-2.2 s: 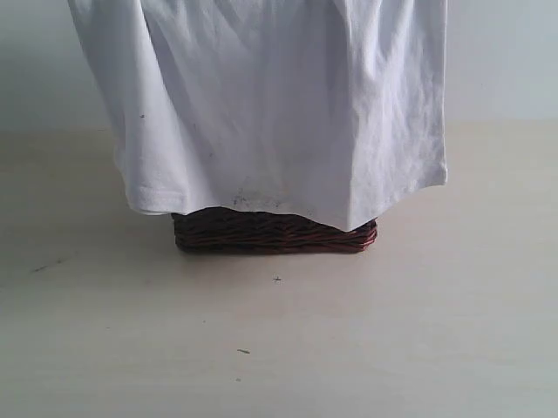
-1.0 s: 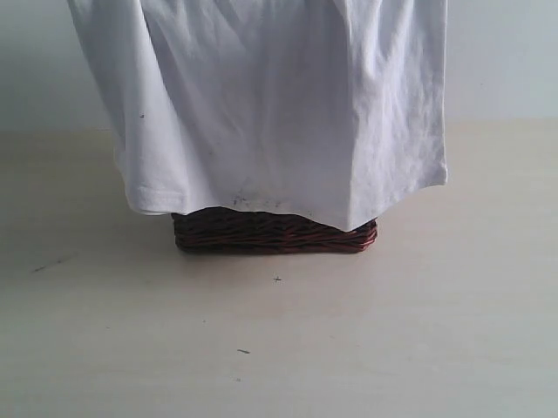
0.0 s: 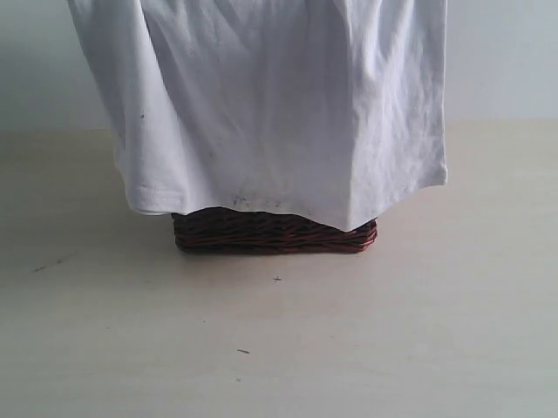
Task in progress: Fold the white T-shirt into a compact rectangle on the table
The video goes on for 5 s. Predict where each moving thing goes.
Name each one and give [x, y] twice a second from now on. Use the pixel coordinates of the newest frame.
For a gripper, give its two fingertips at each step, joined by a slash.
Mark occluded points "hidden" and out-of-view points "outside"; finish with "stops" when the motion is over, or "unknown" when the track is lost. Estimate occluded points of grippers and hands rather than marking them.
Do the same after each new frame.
white T-shirt with red lettering: [270, 98] [270, 98] [270, 98] [270, 98] [270, 98] [270, 98] [270, 98] [270, 98] [276, 98] [281, 99] [279, 92]
robot's left gripper: outside outside outside outside outside outside outside outside outside [126, 21]/[152, 10] [170, 42]/[175, 41]

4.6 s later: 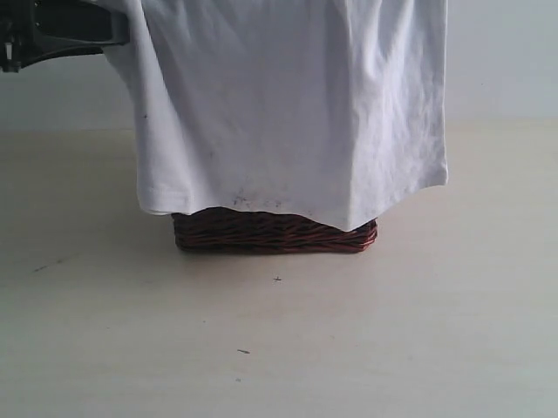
white T-shirt with red lettering: [282, 99] [279, 91] [270, 81] [155, 49] [19, 7] [31, 33] [42, 179] [145, 142] [135, 193] [185, 197] [237, 212]
robot's left gripper: [142, 32]/[167, 23] [172, 42]/[174, 42] outside outside outside outside outside outside outside outside outside

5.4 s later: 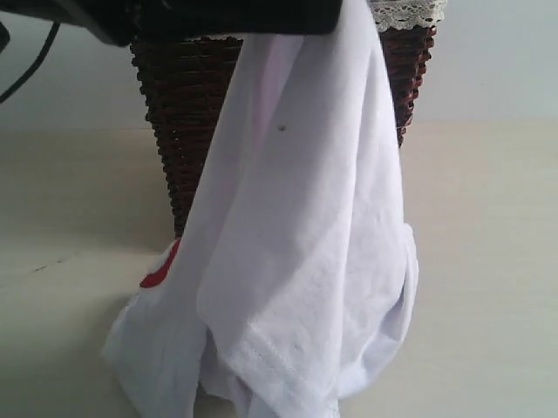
white T-shirt with red lettering: [283, 257] [303, 309] [305, 329] [306, 328] [310, 325] [313, 322] [288, 314] [254, 311] [242, 312] [242, 313] [238, 319]
robot's left gripper: outside/[423, 0] [364, 48]/[413, 60] [269, 217]/[309, 289] [239, 365]/outside [257, 373]/[267, 406] [226, 312]/[228, 318] [196, 213]/[199, 220] [160, 184]/[163, 191] [158, 194]/[160, 202] [165, 200]/[167, 207] [155, 203]/[157, 211]
robot's right gripper: outside outside outside outside outside outside outside [531, 81]/outside outside/[436, 390] outside/[291, 380] outside/[277, 356]

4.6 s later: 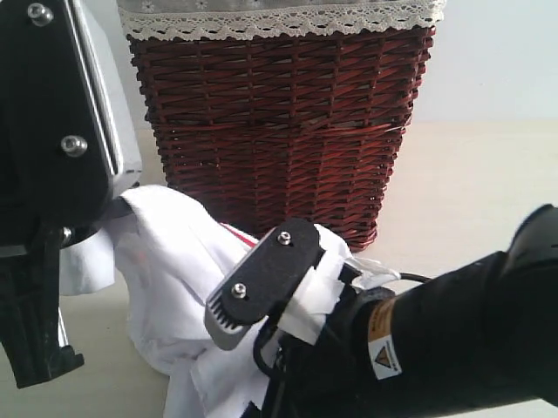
white T-shirt with red lettering: [242, 313] [237, 320] [234, 333] [236, 335] [211, 280] [232, 201] [255, 147] [266, 160] [277, 181] [255, 132] [235, 98]
robot's left gripper: [166, 201]/[168, 209] [147, 210]/[149, 217] [157, 241]/[159, 248] [157, 241]/[159, 249] [76, 180]/[80, 187] outside stops
robot's right gripper: outside/[285, 373] outside/[306, 354] outside/[299, 395] [316, 411]/[343, 383] [420, 288]/[422, 287] outside outside outside outside outside outside

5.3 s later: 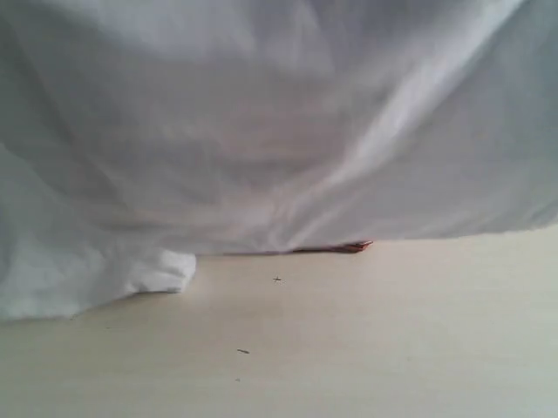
white T-shirt with red lettering: [248, 122] [288, 357] [209, 388] [205, 388] [205, 388] [205, 388] [213, 377] [205, 356] [205, 344] stops
robot's left gripper: outside outside outside [63, 318]/[131, 389] [128, 331]/[193, 381] [139, 320]/[206, 357] [75, 292]/[147, 315] [86, 227]/[155, 245] [77, 202]/[150, 218] [86, 276]/[157, 289] [46, 256]/[121, 264]

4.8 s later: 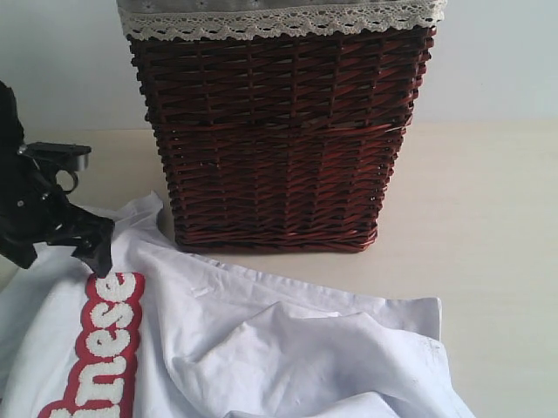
white T-shirt with red lettering: [205, 344] [205, 344] [205, 344] [205, 344] [202, 342] [196, 338] [194, 335] [194, 335] [194, 335] [195, 335] [210, 334]
robot's left gripper: [62, 263]/[136, 273] [86, 254]/[154, 254] [103, 254]/[129, 255] [56, 265]/[57, 265] [56, 313]/[56, 312] [43, 238]/[44, 238] [85, 171]/[86, 171] [105, 233]/[105, 233] [95, 222]/[95, 222] [100, 211]/[101, 211] [103, 217]/[104, 217]
robot's right gripper: outside outside outside outside outside outside outside [494, 303]/[495, 303] [424, 289]/[424, 289] [407, 310]/[407, 310] [435, 283]/[435, 283]

